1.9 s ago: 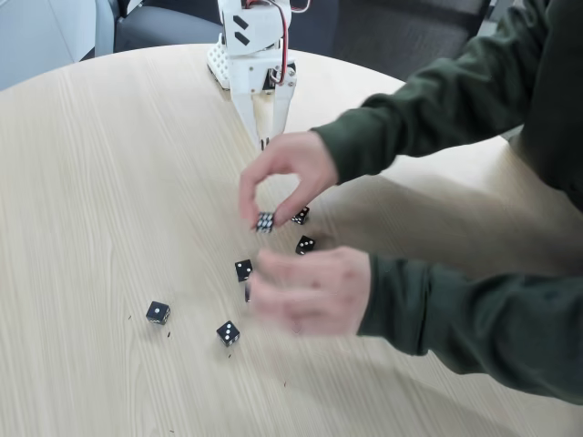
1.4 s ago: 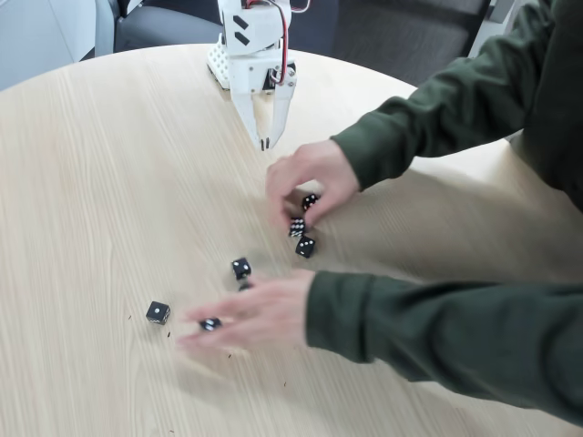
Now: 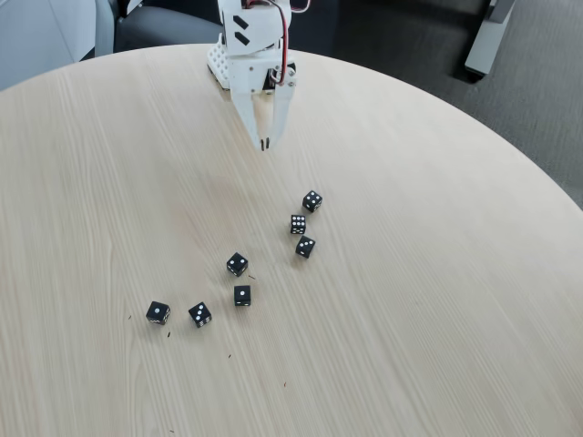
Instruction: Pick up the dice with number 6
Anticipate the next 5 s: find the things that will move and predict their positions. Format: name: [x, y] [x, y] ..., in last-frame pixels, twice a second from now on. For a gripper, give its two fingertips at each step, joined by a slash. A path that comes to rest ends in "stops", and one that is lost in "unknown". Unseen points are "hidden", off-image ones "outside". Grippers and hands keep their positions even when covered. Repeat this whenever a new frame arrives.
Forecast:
white robot gripper: [261, 149]/[269, 148] [261, 149]/[269, 148] [261, 149]/[269, 148] [262, 148]/[281, 147] [264, 156]/[293, 161] [269, 192]/[305, 207] [266, 195]/[300, 214] [267, 204]/[306, 217] [269, 213]/[310, 223] [270, 218]/[309, 228] [270, 222]/[304, 231]

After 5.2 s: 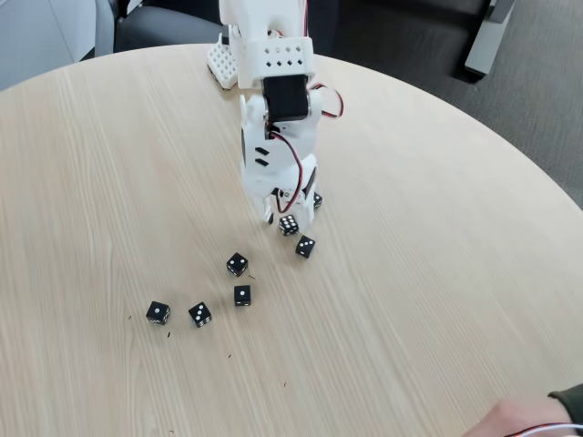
black die showing six: [288, 225] [280, 222] [276, 191] [273, 161] [271, 142] stops
white robot gripper: [270, 223]/[302, 232] [271, 223]/[291, 230] [266, 194]/[288, 198] [262, 164]/[285, 165] [260, 147]/[282, 146] stops

